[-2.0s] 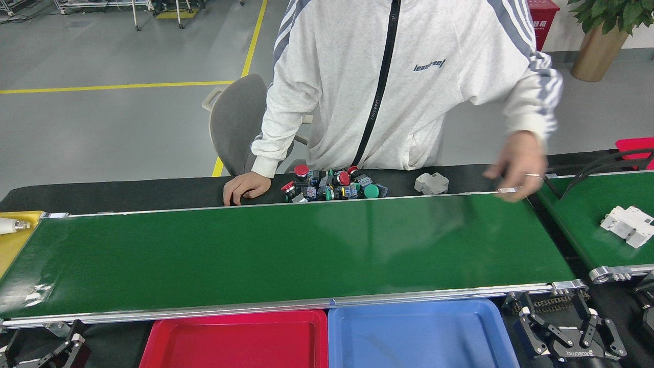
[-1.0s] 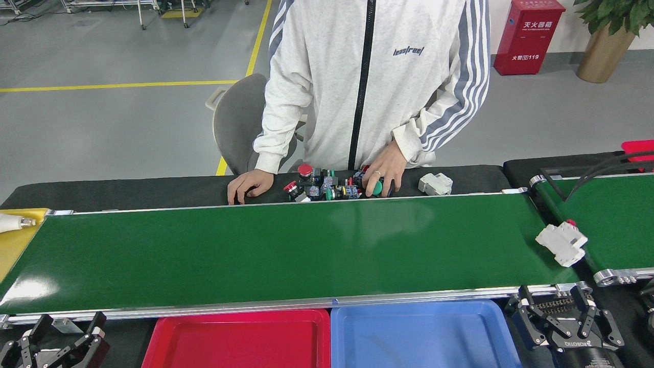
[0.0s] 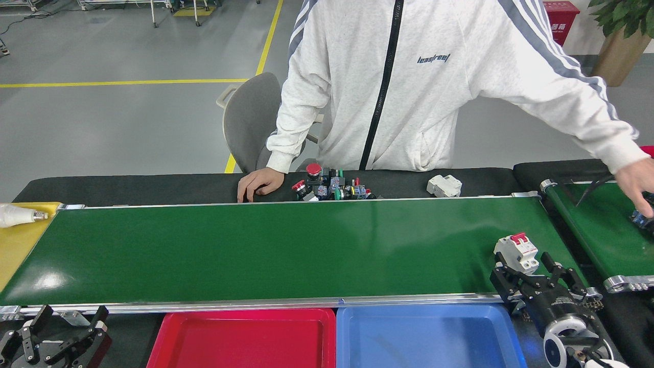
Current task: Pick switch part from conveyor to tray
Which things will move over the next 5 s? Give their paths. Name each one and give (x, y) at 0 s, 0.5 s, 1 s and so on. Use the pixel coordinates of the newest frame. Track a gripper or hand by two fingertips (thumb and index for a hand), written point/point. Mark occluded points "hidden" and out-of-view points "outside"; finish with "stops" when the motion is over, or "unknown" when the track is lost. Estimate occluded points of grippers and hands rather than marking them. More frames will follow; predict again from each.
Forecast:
white circuit breaker: (516, 254) (503, 255) (474, 339) (477, 360) (478, 359) (477, 359) hidden (481, 360) (475, 359) (478, 359) hidden
red mushroom push button: (644, 219) (625, 228) (583, 226) (532, 239) (510, 240) (484, 241) (449, 239) (325, 323) (278, 363) stops
green push button with yellow clip: hidden (643, 224) (606, 223) (573, 234) (537, 241) (513, 236) (491, 233) (472, 235) (448, 234) (430, 235) (413, 236)
green mushroom push button: hidden (642, 201) (612, 202) (603, 211) (590, 225) (556, 244) (530, 244) (512, 247) (487, 247) (469, 248) (447, 247)
green mushroom push button: (336, 182) (338, 189) (350, 180) (423, 161) (622, 182) (640, 225) (615, 228) (577, 254) (549, 258) (531, 260) (513, 263)
red mushroom push button: (349, 191) (350, 191) (355, 188) (437, 169) (641, 174) (634, 204) (610, 207) (601, 214) (568, 222) (556, 229) (544, 235)
red mushroom push button: (363, 192) (363, 192) (367, 192) (383, 191) (383, 191) (383, 191) (380, 189) (384, 186) (395, 164) (609, 177) (634, 234)
green mushroom button with yellow clip: hidden hidden hidden hidden hidden hidden hidden (393, 194) (403, 183) (628, 169) hidden
yellow mushroom push button: hidden hidden (333, 189) (347, 181) (347, 181) (347, 181) (344, 181) (348, 180) (343, 180) (347, 180) (352, 180)
hand on the left: (260, 192)/(251, 201) (261, 192)/(253, 201) (256, 194)/(247, 203) (262, 191)/(254, 201) (262, 191)/(254, 201) (262, 191)/(254, 201) (261, 191)/(254, 201) (265, 190)/(257, 201) (261, 191)/(253, 201) (265, 190)/(257, 200) (273, 188)/(263, 197)
hand on the right: (648, 215)/(653, 210) (324, 174)/(332, 189) (339, 170)/(339, 181) (419, 160)/(426, 175) (623, 165)/(636, 184) (589, 196)/(604, 207) (390, 187)/(399, 199) (376, 183)/(387, 191) (387, 156)/(389, 173) (566, 156)/(605, 167) outside
robot's left gripper: (51, 309)/(103, 310) (45, 311)/(97, 311) (16, 315)/(72, 312) (16, 307)/(72, 304) (17, 307)/(73, 304) (17, 303)/(73, 300) (18, 305)/(74, 302) (33, 308)/(86, 306) (54, 305)/(105, 306) (65, 297)/(114, 300) (69, 293)/(118, 296)
robot's right gripper: (534, 254)/(506, 254) (506, 256)/(505, 256) (524, 305)/(481, 316) (561, 292)/(512, 286) (550, 266)/(503, 260) (510, 249)/(471, 247) (451, 242)/(451, 243) (345, 307)/(311, 343) (459, 298)/(417, 305) (515, 272)/(471, 267) (462, 250)/(421, 254)

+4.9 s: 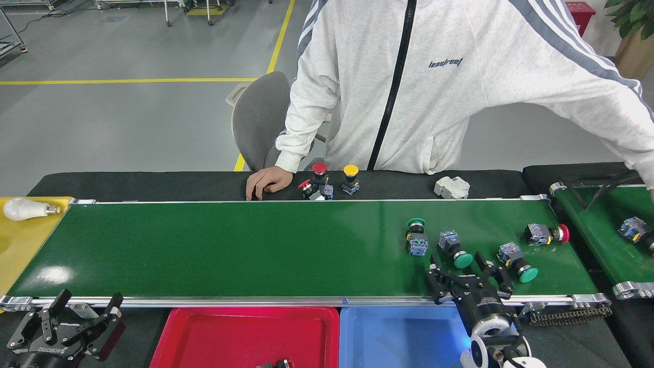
white circuit breaker: (452, 188) (460, 190) (459, 188) hidden (652, 237) (640, 241) (612, 248) (575, 255) (544, 259) (511, 254) (485, 251)
red mushroom push button: (276, 366) (280, 365) (280, 365) (278, 366) (257, 367) (245, 367) (246, 367) (247, 367) (247, 367) hidden hidden
green push button with yellow clip: (417, 236) (401, 235) (361, 247) (290, 310) (264, 352) (262, 364) (264, 363) (265, 363) (265, 363) (259, 364) (256, 365)
green mushroom push button: (456, 249) (419, 238) (379, 245) (307, 302) (274, 323) (269, 325) (271, 325) (272, 325) (277, 326) (281, 331) (280, 333)
green mushroom push button: (517, 263) (501, 266) (480, 266) (455, 265) (428, 263) (403, 263) (384, 263) (343, 270) (279, 311) (253, 335) (248, 336)
red mushroom push button: (547, 234) (534, 238) (513, 239) (490, 238) (464, 237) (440, 236) (422, 237) (401, 237) (378, 236) (349, 236) (325, 236)
red mushroom push button: (638, 232) (622, 243) (571, 258) (549, 258) (523, 256) (499, 255) (480, 255) (458, 256) (433, 256) (402, 254) (377, 252)
green mushroom button with yellow clip: hidden (651, 243) (626, 251) (593, 272) (562, 277) (535, 277) (515, 278) (491, 278) (465, 277) (435, 275) (409, 274)
red push button with yellow clip: (322, 180) (330, 180) (377, 179) (553, 219) (576, 246) (546, 254) (527, 255) (505, 255) (480, 255) (449, 252) (424, 250)
red mushroom push button: hidden hidden hidden hidden (368, 187) (385, 182) (405, 183) (516, 173) (644, 200) (630, 225) (601, 225)
yellow mushroom push button: (350, 180) (359, 180) (365, 182) (383, 191) (383, 193) (404, 188) (426, 187) (433, 188) hidden (623, 212) (607, 212)
small green push button: hidden hidden (334, 188) (332, 188) (326, 188) (325, 188) (328, 189) (332, 190) (344, 187) (422, 155) (623, 178)
small red push button: (312, 191) (319, 190) (320, 190) (318, 192) (313, 192) (311, 192) (314, 193) (321, 193) (333, 189) (421, 165) hidden
hand on the left: (269, 190)/(261, 199) (290, 178)/(275, 191) (361, 170)/(347, 178) (383, 190)/(368, 194) (383, 194)/(367, 197) (389, 174)/(378, 192) (367, 175)/(351, 191) (346, 186)/(320, 194) (354, 185)/(324, 194) (404, 140)/(398, 173) (412, 162)/(418, 180)
hand on the right: outside (482, 162)/(485, 183) (475, 183)/(481, 194) (607, 187)/(612, 190) (622, 193)/(636, 207) (468, 169)/(481, 199) (405, 166)/(409, 191) (506, 168)/(522, 175) (630, 188)/(649, 180) (525, 163)/(532, 176) (617, 189)/(628, 185)
robot's left gripper: (69, 293)/(118, 296) (69, 287)/(118, 291) (67, 283)/(116, 287) (67, 283)/(116, 287) (74, 287)/(122, 293) (73, 290)/(120, 295) (71, 288)/(119, 290) (69, 288)/(117, 290) (71, 288)/(118, 291) (88, 281)/(133, 288) (226, 245)/(258, 266)
robot's right gripper: (474, 255)/(433, 257) (424, 238)/(386, 246) (381, 234)/(380, 234) (321, 274)/(294, 299) (351, 265)/(315, 290) (476, 299)/(430, 295) (416, 263)/(375, 268) (367, 259)/(366, 259) (302, 286)/(265, 318) (431, 288)/(388, 293) (452, 296)/(407, 296)

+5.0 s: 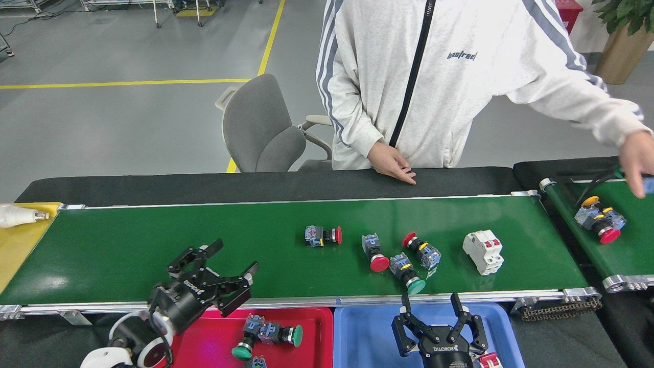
white circuit breaker: (483, 251) (456, 251) (439, 252) (411, 252) (388, 252) (366, 254) (349, 256) (332, 256) (303, 256) (273, 258) (239, 262)
green mushroom push button: (280, 333) (281, 332) (284, 330) (281, 331) (285, 325) (284, 329) (289, 328) (292, 327) (288, 326) (282, 326) (273, 328)
green mushroom push button: (248, 336) (249, 335) (252, 333) (250, 334) (250, 334) (249, 337) (254, 337) (258, 335) (254, 336) (246, 340) (236, 343)
red mushroom push button: (323, 236) (299, 236) (282, 236) (265, 228) (272, 240) (232, 296) (202, 342) (206, 339) (203, 341) (197, 342) (187, 347)
red mushroom push button: (375, 252) (350, 252) (329, 241) (302, 238) (307, 249) (288, 251) (271, 251) (254, 250) (226, 251) (197, 254) (167, 256)
green mushroom button with yellow clip: (407, 274) (379, 274) (351, 256) (309, 266) (277, 341) (278, 349) (284, 349) (287, 348) (284, 348) (279, 349) (272, 353)
red push button with yellow clip: (422, 250) (396, 250) (374, 241) (348, 240) (327, 241) (306, 242) (290, 242) (274, 241) (247, 242) (218, 246) (186, 249)
red mushroom push button: (598, 225) (530, 239) (510, 242) (484, 240) (463, 241) (441, 242) (426, 244) (411, 246) (367, 267) (281, 337) (254, 354)
yellow mushroom push button: (604, 213) (575, 218) (564, 246) (535, 246) (514, 247) (493, 249) (477, 252) (461, 254) (432, 253) (403, 253) (370, 252)
small green push button: (648, 184) (627, 218) (603, 223) (561, 244) (536, 246) (514, 249) (499, 252) (484, 254) (454, 253) (425, 252) (391, 250)
small red push button: hidden (646, 215) (634, 227) (592, 224) (551, 243) (531, 244) (516, 248) (500, 251) (471, 249) (441, 248) (407, 245)
gray office chair: (272, 127) (273, 127) (276, 127) (272, 128) (272, 128) (270, 126) (275, 125) (279, 124) (274, 121) (267, 119) (254, 118)
hand on the left: (410, 169)/(415, 183) (411, 175)/(409, 186) (414, 176)/(412, 187) (409, 176)/(406, 187) (409, 175)/(406, 186) (407, 174)/(404, 185) (395, 173)/(390, 182) (325, 141)/(314, 147) (241, 88)/(225, 93) (233, 76)/(219, 74) (217, 73)/(202, 68)
hand on the right: (641, 196)/(653, 188) (507, 159)/(514, 167) (451, 165)/(445, 184) (445, 165)/(438, 185) (445, 165)/(437, 185) (444, 165)/(437, 185) (443, 171)/(441, 185) (406, 174)/(411, 180) (341, 167)/(345, 177) (310, 183)/(318, 194) (293, 189)/(307, 199)
robot's left gripper: (232, 245)/(263, 266) (253, 228)/(285, 243) (260, 235)/(291, 248) (256, 235)/(261, 236) (264, 246)/(268, 248) (192, 301)/(223, 325) (122, 307)/(163, 320) (136, 296)/(177, 307) (182, 261)/(221, 271) (181, 257)/(218, 262) (165, 261)/(203, 262)
robot's right gripper: (452, 295)/(407, 295) (395, 263)/(354, 272) (344, 249)/(334, 252) (309, 260)/(308, 260) (288, 312)/(251, 349) (416, 300)/(372, 311) (463, 283)/(418, 282) (417, 237)/(399, 236) (369, 247)/(368, 247) (297, 305)/(255, 336) (418, 289)/(373, 294)

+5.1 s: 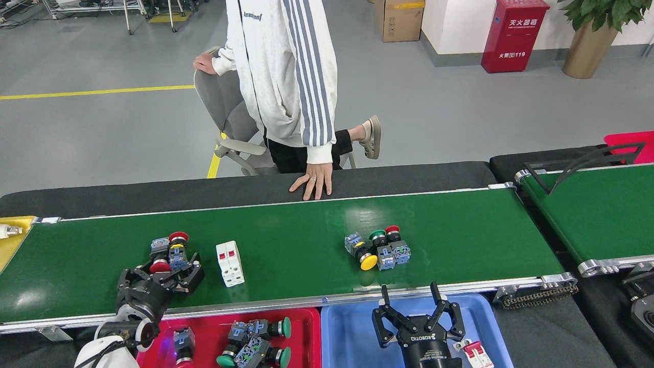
white circuit breaker: (473, 356) (478, 359) (491, 366) (498, 367) (494, 366) (480, 363) (465, 355) (454, 352) (457, 353) (463, 355) (464, 354)
white circuit breaker: (230, 264) (216, 261) (215, 255) (205, 249) (176, 252) (132, 263) (80, 280) (47, 290) (126, 302) (342, 343) (382, 346)
green mushroom push button: (270, 328) (276, 326) (294, 323) (302, 320) (295, 321) (280, 326) (263, 331) (253, 335) (254, 336) (260, 335) (261, 334)
green mushroom push button: (233, 344) (241, 341) (257, 335) (266, 330) (260, 333) (245, 340) (228, 347) (218, 352) (219, 353) (225, 351) (226, 350)
red mushroom push button: (184, 349) (191, 345) (209, 336) (234, 321) (228, 326) (213, 337) (201, 354) (190, 359) (191, 360) (197, 358) (198, 358)
red mushroom push button: (159, 257) (155, 252) (140, 309) (190, 354) (185, 357) (170, 364) (155, 367) hidden hidden hidden hidden
green mushroom button with yellow clip: (270, 355) (276, 353) (293, 350) (299, 346) (294, 348) (279, 352) (264, 353) (256, 357) (257, 358) (262, 357) (263, 356)
red push button with yellow clip: (178, 250) (172, 247) (160, 311) (227, 367) (243, 367) hidden hidden hidden hidden hidden hidden
red mushroom push button: (251, 355) (258, 353) (274, 350) (281, 347) (276, 349) (262, 353) hidden hidden hidden hidden hidden
yellow mushroom push button: (361, 251) (346, 254) (344, 255) (331, 246) (304, 249) (264, 253) (217, 261) (181, 271) (157, 274) (137, 275) (117, 277)
small green push button: (382, 249) (368, 251) (371, 243) (363, 229) (333, 225) (293, 228) (247, 233) (212, 240) (190, 244) (171, 245) (153, 247)
small red push button: (398, 244) (384, 246) (387, 245) (379, 237) (346, 243) (275, 294) (180, 345) (169, 350) (171, 351) (175, 349) (176, 349)
gray office chair: (250, 118) (260, 114) (289, 109) (301, 108) (293, 110) (264, 116) (222, 128) (193, 138) (184, 142) stops
hand on the left: (213, 73)/(197, 67) (226, 69)/(208, 67) (257, 64)/(240, 60) (272, 62)/(254, 59) (262, 60)/(245, 61) (229, 75)/(213, 73) (179, 107)/(163, 92) (153, 131)/(129, 117) (148, 142)/(121, 129) (150, 150)/(121, 138) (151, 154)/(119, 143)
hand on the right: (290, 190)/(306, 199) (302, 146)/(309, 152) (338, 140)/(340, 149) (353, 148)/(351, 156) (373, 158)/(373, 168) (366, 159)/(368, 169) (337, 194)/(358, 196) (322, 195)/(344, 196) (324, 195)/(345, 196) (330, 195)/(352, 196) (331, 195)/(353, 196)
robot's left gripper: (159, 258)/(196, 257) (169, 247)/(175, 246) (156, 304)/(170, 311) (162, 329)/(196, 350) (86, 293)/(130, 298) (89, 295)/(133, 300) (71, 296)/(107, 292) (51, 292)/(56, 291) (146, 306)/(150, 308) (340, 344)/(347, 352) (337, 326)/(375, 358)
robot's right gripper: (432, 285)/(386, 288) (418, 264)/(375, 268) (412, 257)/(370, 261) (382, 234)/(363, 237) (352, 240)/(352, 240) (283, 308)/(244, 346) (395, 258)/(352, 271) (460, 254)/(416, 257) (513, 254)/(467, 259) (515, 266)/(469, 268) (516, 265)/(471, 268)

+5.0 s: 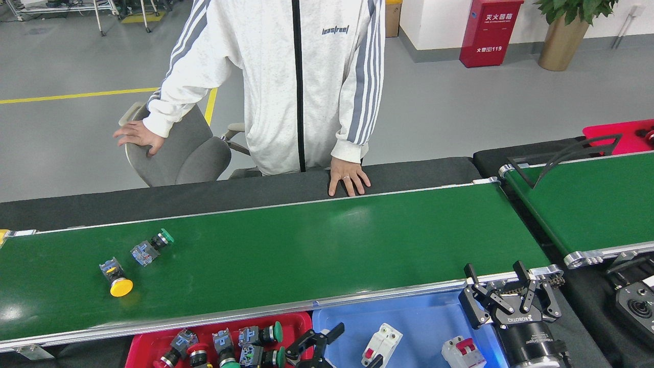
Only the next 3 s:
white circuit breaker: (464, 354) (474, 359) (477, 361) (474, 359) (467, 356) (470, 358) (476, 361)
white circuit breaker: (382, 347) (400, 345) (404, 346) (400, 345) (391, 343) (396, 344) (403, 346)
green mushroom push button: (261, 334) (271, 331) (276, 329) (272, 330) (264, 332) (268, 331) (275, 329)
green mushroom push button: (226, 350) (236, 346) (241, 344) (237, 345) (229, 348) (233, 347) (240, 344)
red mushroom push button: (198, 358) (211, 355) (215, 353) (211, 353) (203, 357) (206, 355) (214, 353)
green mushroom button with yellow clip: (263, 356) (273, 353) (277, 351) (273, 351) (266, 354) (269, 353) (276, 352)
yellow mushroom push button: (116, 277) (110, 270) (94, 266) (71, 267) (64, 268) (97, 294) (98, 361)
small green push button: (152, 247) (147, 241) (132, 238) (108, 241) (85, 242) (84, 236) (76, 231)
small red push button: (176, 349) (190, 341) (193, 338) (189, 340) (179, 346) (184, 344) (192, 338)
gray office chair: (182, 143) (199, 140) (210, 137) (205, 138) (192, 142) (198, 139) (208, 137)
hand on the left: (151, 154)/(119, 143) (170, 147)/(138, 137) (183, 142)/(148, 135) (178, 144)/(143, 137) (164, 149)/(128, 142) (170, 146)/(134, 140) (182, 143)/(147, 136)
hand on the right: (331, 195)/(353, 196) (345, 195)/(366, 196) (353, 195)/(374, 197) (348, 195)/(369, 197) (337, 195)/(358, 196) (343, 195)/(363, 196) (353, 195)/(373, 197)
robot's left gripper: (335, 325)/(373, 357) (64, 305)/(114, 301) (50, 285)/(97, 279) (63, 272)/(97, 262) (62, 264)/(66, 263) (104, 296)/(118, 300) (107, 324)/(143, 343)
robot's right gripper: (516, 265)/(470, 268) (517, 270)/(471, 272) (524, 282)/(477, 283) (522, 282)/(476, 283) (520, 277)/(473, 279) (524, 278)/(477, 279) (525, 279)/(478, 280)

